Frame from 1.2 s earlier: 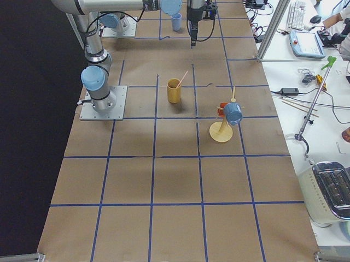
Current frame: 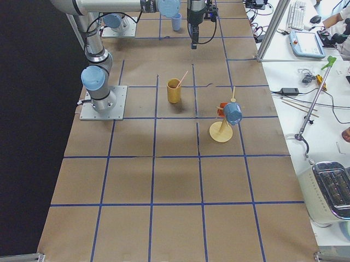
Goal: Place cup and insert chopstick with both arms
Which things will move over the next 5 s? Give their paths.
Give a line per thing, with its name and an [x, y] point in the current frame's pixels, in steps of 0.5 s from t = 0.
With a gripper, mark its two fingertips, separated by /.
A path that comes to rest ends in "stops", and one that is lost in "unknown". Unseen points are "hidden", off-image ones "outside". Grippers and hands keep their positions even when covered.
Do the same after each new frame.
light blue cup: [176, 22] [176, 22] [178, 23] [180, 23] [183, 25] [186, 36] [189, 47] [191, 53] stops
pink chopstick: [179, 84] [179, 84] [179, 84] [179, 84] [179, 83] [181, 75] [184, 68] [186, 59] [190, 49] [203, 39] [206, 36]
right gripper: [194, 49]/[194, 47] [194, 63]/[194, 61] [191, 69]/[191, 66] [189, 74]/[188, 71] [188, 77]/[187, 74] [192, 67]/[190, 65] [195, 57]/[194, 55] [200, 48]/[199, 46] [205, 38]/[205, 36] [218, 28]/[217, 26] [220, 25]/[220, 23]

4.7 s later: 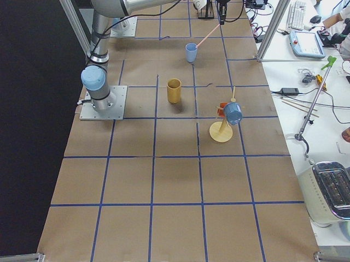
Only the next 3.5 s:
pink chopstick: [207, 36] [205, 36] [202, 37] [200, 40] [199, 44] [197, 47] stops
right gripper: [222, 25]/[221, 23] [219, 26]/[219, 24] [216, 27]/[216, 25] [215, 29]/[215, 26] [213, 31]/[213, 28] [211, 33]/[211, 31] [202, 40]/[202, 38] [195, 47]/[195, 45]

